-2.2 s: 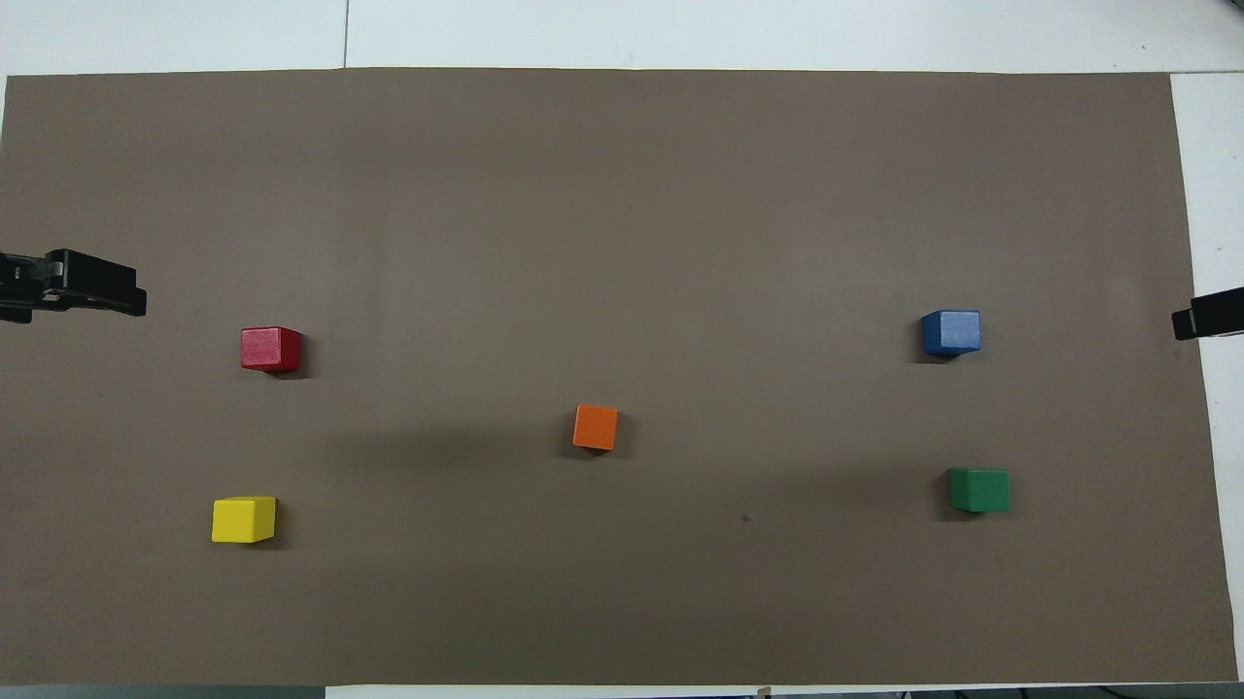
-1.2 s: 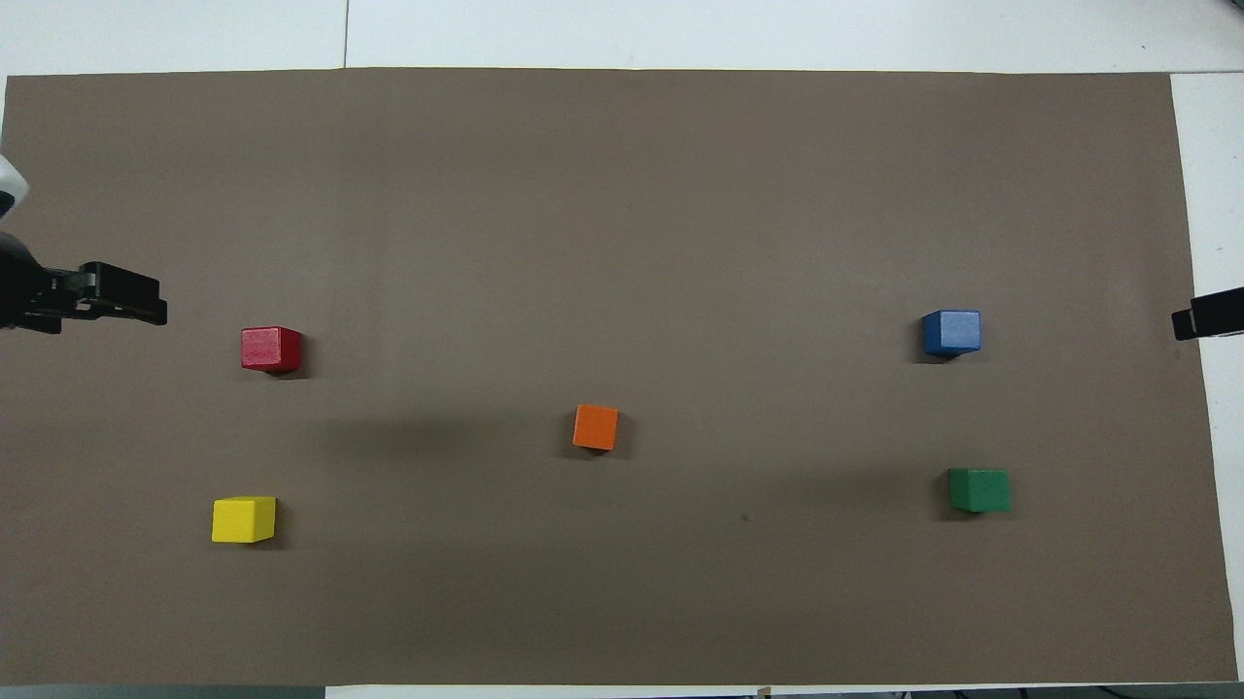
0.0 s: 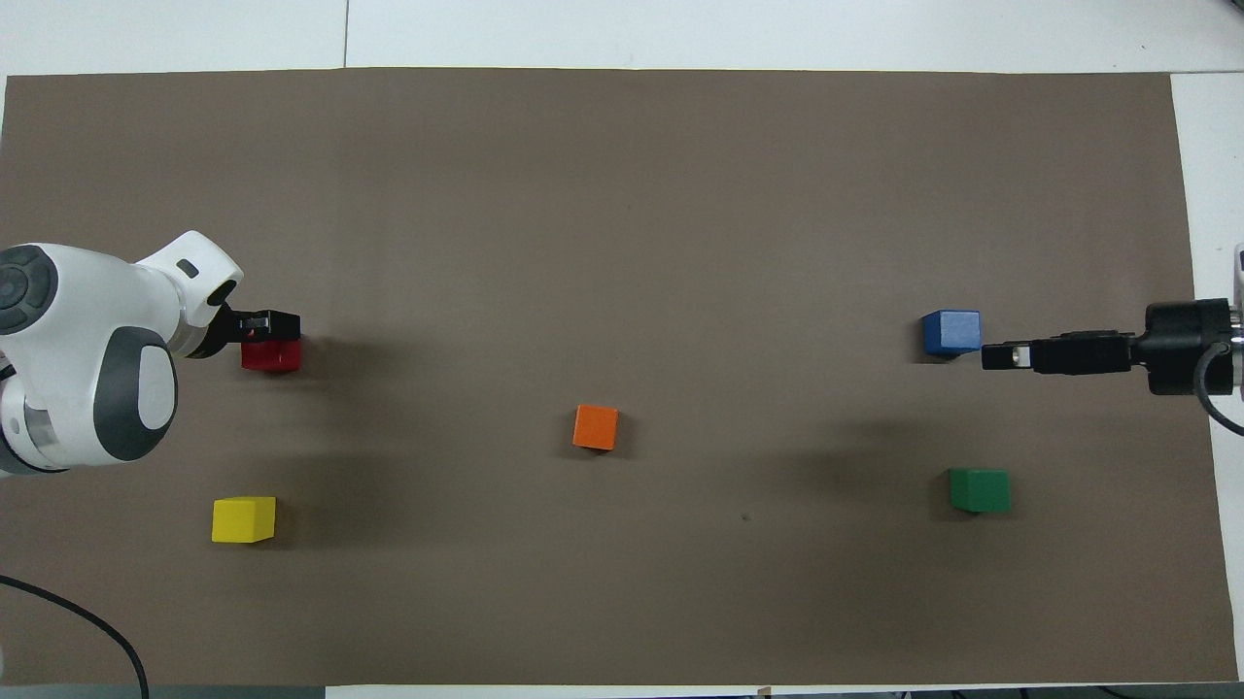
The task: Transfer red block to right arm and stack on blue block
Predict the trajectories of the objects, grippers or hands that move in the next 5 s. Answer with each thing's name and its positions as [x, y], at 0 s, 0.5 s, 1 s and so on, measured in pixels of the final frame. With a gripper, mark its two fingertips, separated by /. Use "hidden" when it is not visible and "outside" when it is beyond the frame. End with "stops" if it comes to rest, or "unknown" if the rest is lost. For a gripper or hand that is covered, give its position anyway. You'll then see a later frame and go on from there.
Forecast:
red block: [270, 349] [268, 349] [239, 344] [310, 360] [428, 389] [532, 397] [561, 383] [621, 413] [632, 433] [627, 429] [618, 412]
robot's left gripper: [288, 328]/[219, 333] [297, 337]/[237, 340] [267, 330]/[225, 340] [291, 319]/[256, 357] [448, 362]/[433, 422] [540, 367]/[544, 429] [605, 367]/[615, 426] [622, 392]/[633, 450] [628, 404]/[639, 463] [615, 387]/[630, 461] [471, 317]/[490, 420]
robot's right gripper: [1001, 352]/[982, 357] [916, 365]/[939, 370] [838, 415]/[899, 419] [777, 422]/[867, 416] [704, 430]/[797, 412] [657, 420]/[734, 398] [627, 410]/[698, 389] [595, 411]/[667, 390] [590, 410]/[632, 398] [589, 406]/[630, 395] [576, 390]/[612, 378]

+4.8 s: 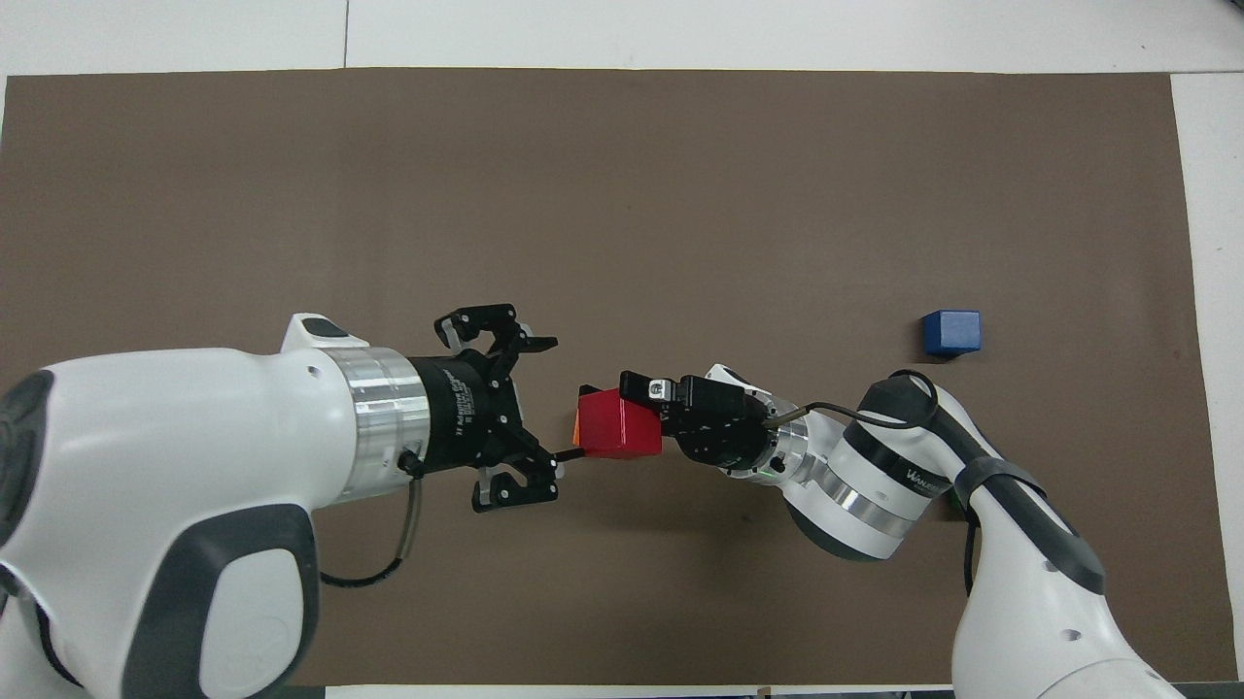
red block: [620, 423] [614, 395] [681, 373] [795, 373] [920, 370] [980, 351] [981, 333] [973, 322] stops
robot's left gripper: [543, 343]/[569, 445] [359, 310]/[357, 412] [209, 307]/[173, 395] [149, 318]/[65, 377] [121, 286]/[19, 321] [133, 294]/[28, 318] [160, 329]/[57, 346] [157, 309]/[53, 323] [167, 301]/[64, 309] [183, 301]/[80, 307] [187, 303]/[84, 308]
robot's right gripper: [584, 396]/[624, 385] [575, 368]/[598, 355] [655, 350]/[652, 335] [793, 352]/[767, 342] [915, 350]/[874, 347] [1002, 331]/[956, 330] [998, 311]/[954, 309] [989, 304]/[946, 302] stops

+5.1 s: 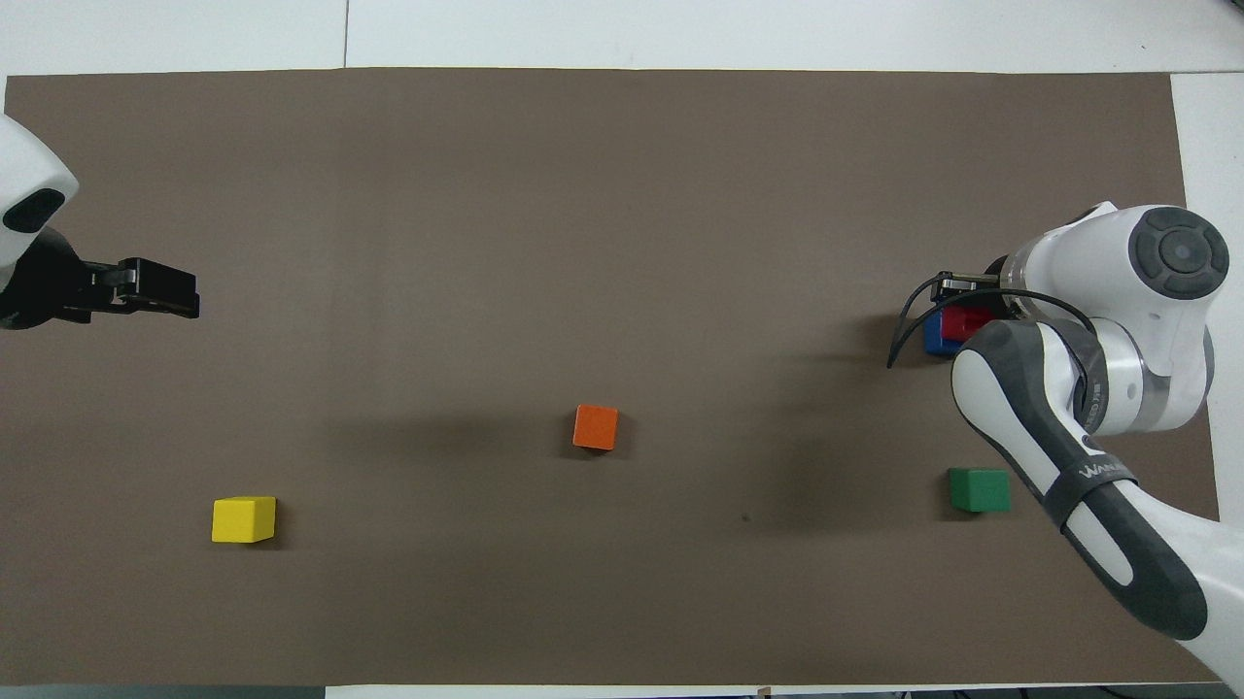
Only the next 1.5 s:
robot's right gripper: [987, 301]/[945, 295] [1004, 303]/[932, 294] [1041, 269]/[963, 265] [1178, 261]/[1075, 266]

